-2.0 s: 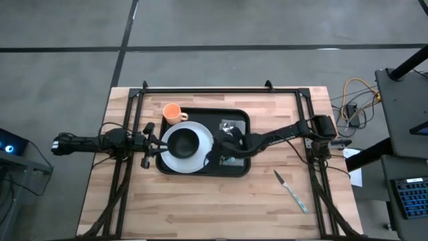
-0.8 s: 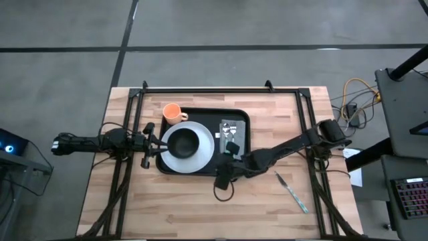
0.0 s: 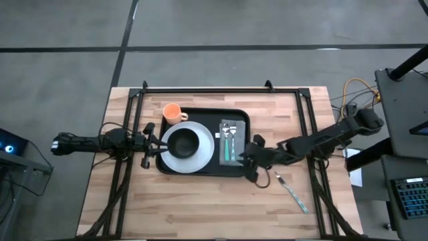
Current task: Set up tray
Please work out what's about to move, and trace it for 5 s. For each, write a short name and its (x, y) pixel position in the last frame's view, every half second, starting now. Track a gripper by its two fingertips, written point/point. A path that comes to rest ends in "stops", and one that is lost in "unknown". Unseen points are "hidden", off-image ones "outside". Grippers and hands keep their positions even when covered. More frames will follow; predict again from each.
robot's right gripper: (237, 160)/(238, 156) (254, 165)/(255, 162) (256, 167)/(257, 164) (262, 175)/(263, 172) (271, 181)/(272, 178) (285, 193)/(287, 190) (291, 198)/(293, 195) stops

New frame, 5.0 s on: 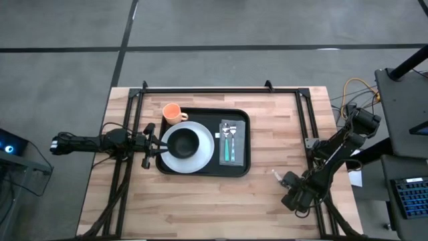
knife with light blue handle: (290, 191) (290, 192) (279, 182) (268, 171) (255, 159) (239, 143) (233, 138) (237, 136) (239, 136) stops
robot's right gripper: (294, 195)/(295, 194) (294, 195)/(294, 194) (287, 187)/(287, 186) (274, 177)/(274, 177) (251, 161)/(251, 161) (237, 148)/(237, 148) (234, 144)/(234, 144) (240, 144)/(240, 144) stops

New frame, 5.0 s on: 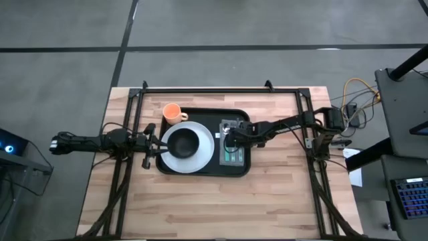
robot's right gripper: (238, 143)/(240, 143) (236, 139)/(242, 139) (222, 130)/(226, 126) (215, 127)/(218, 122) (206, 145)/(207, 139) (216, 155)/(215, 149) (233, 152)/(231, 146) (248, 148)/(247, 142) (261, 142)/(261, 136) (261, 143)/(261, 137) (257, 141)/(257, 136)

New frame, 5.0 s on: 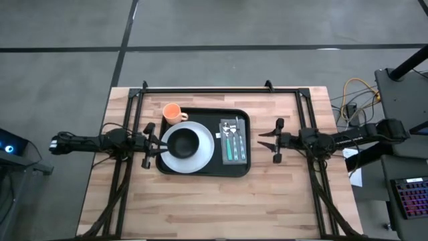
robot's right gripper: (257, 141)/(257, 136) (262, 143)/(262, 138) (266, 144)/(267, 138) stops

